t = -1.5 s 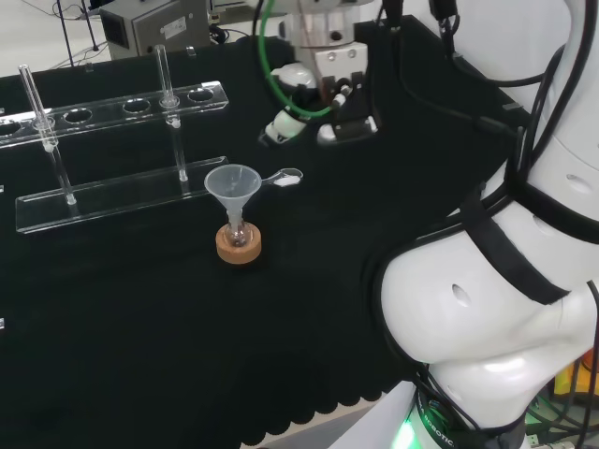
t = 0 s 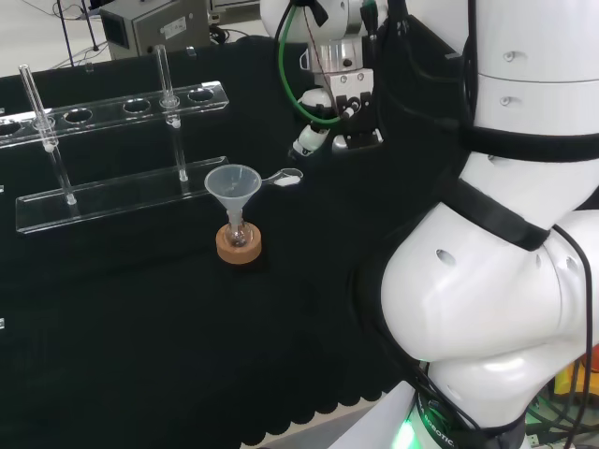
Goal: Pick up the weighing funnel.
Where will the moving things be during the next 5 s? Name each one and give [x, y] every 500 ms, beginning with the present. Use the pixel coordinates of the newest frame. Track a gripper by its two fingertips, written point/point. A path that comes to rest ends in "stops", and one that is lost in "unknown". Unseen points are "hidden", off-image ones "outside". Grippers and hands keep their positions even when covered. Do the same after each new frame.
robot gripper: [295, 155]/[338, 147] [291, 164]/[332, 155] [287, 173]/[326, 163] [284, 182]/[320, 171] [284, 186]/[319, 174] [285, 189]/[318, 176] [284, 189]/[317, 176] [284, 189]/[318, 176] [285, 189]/[320, 177] [287, 189]/[323, 177] [289, 189]/[327, 177]

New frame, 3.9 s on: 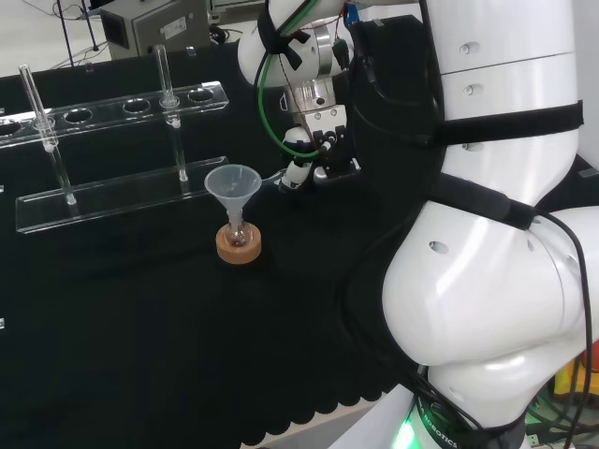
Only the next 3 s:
clear glass weighing funnel: [282, 178] [282, 178] [282, 178] [283, 178] [292, 144] [300, 120] [303, 115]
robot gripper: [285, 189]/[319, 177] [287, 189]/[323, 177] [289, 189]/[326, 177] [291, 189]/[329, 177] [306, 154]/[344, 145] [316, 130]/[355, 122] [318, 126]/[358, 118]

